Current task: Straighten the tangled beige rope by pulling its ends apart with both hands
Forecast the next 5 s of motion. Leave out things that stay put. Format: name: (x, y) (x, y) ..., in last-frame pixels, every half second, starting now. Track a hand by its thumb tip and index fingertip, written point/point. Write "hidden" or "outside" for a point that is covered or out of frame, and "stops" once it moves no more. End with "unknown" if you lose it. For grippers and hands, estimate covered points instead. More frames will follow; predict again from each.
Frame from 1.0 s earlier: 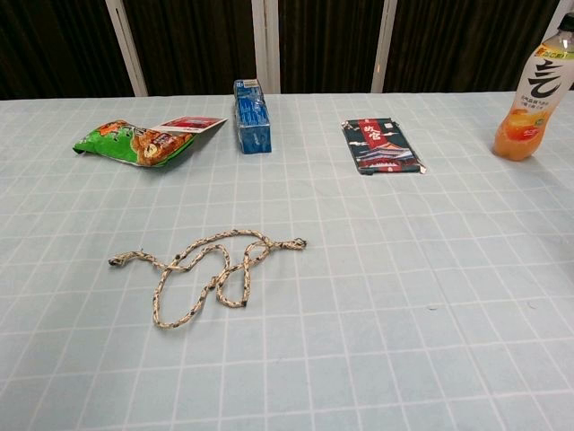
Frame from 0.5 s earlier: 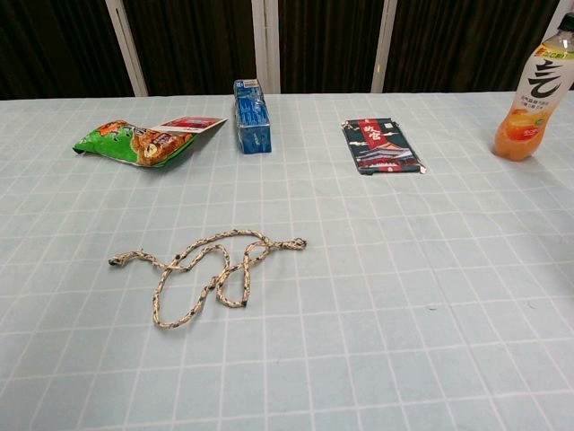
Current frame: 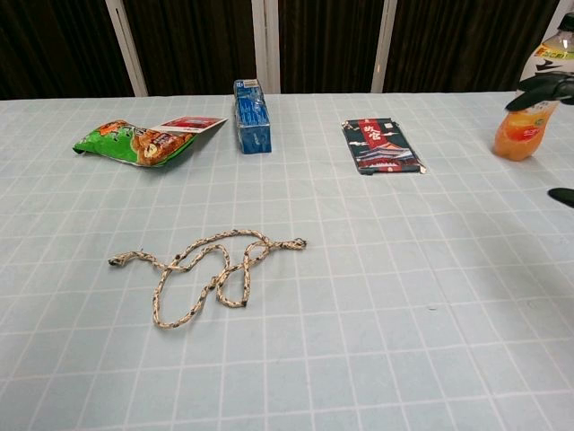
beige braided rope: (212, 269) (212, 269) (212, 269) (212, 269) (212, 269) (212, 269) (212, 269) (216, 268) (232, 261) (255, 254) (266, 251)
right robot hand: (549, 192)/(508, 108) (432, 217)/(420, 194) (351, 244)/(344, 225) (307, 245)/(294, 215) (291, 250)/(287, 230) (283, 250)/(281, 234) (280, 250)/(279, 242) (288, 242)/(289, 236) (332, 213)/(333, 207) (396, 202)/(396, 196) (424, 197)/(424, 191)

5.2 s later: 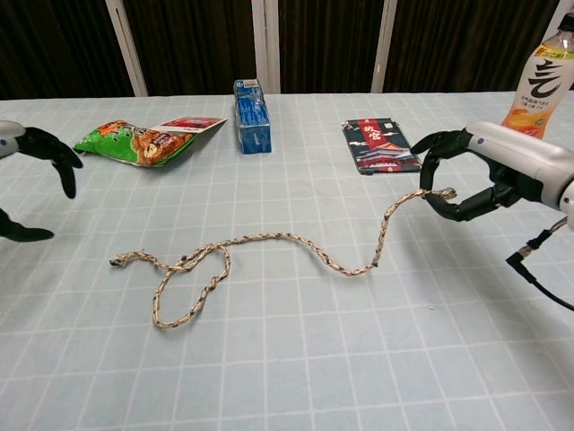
beige braided rope: (266, 251) (269, 249) (271, 249) (272, 249) (273, 247) (277, 240) (286, 220) (282, 200) (284, 193) (285, 181) (285, 188)
left robot hand: (52, 235)/(71, 197) (130, 261)/(141, 234) (149, 262)/(155, 247) (154, 260)/(156, 251) (152, 254)/(152, 249) (140, 230)/(140, 226) (96, 164)/(95, 159) (8, 122)/(4, 116) outside outside outside
right robot hand: (426, 196)/(426, 189) (432, 192)/(432, 187) (434, 191)/(434, 186) (434, 191)/(435, 186) (436, 188)/(436, 183) (448, 178)/(448, 172) (493, 150)/(495, 143) (559, 128)/(561, 121) outside outside outside

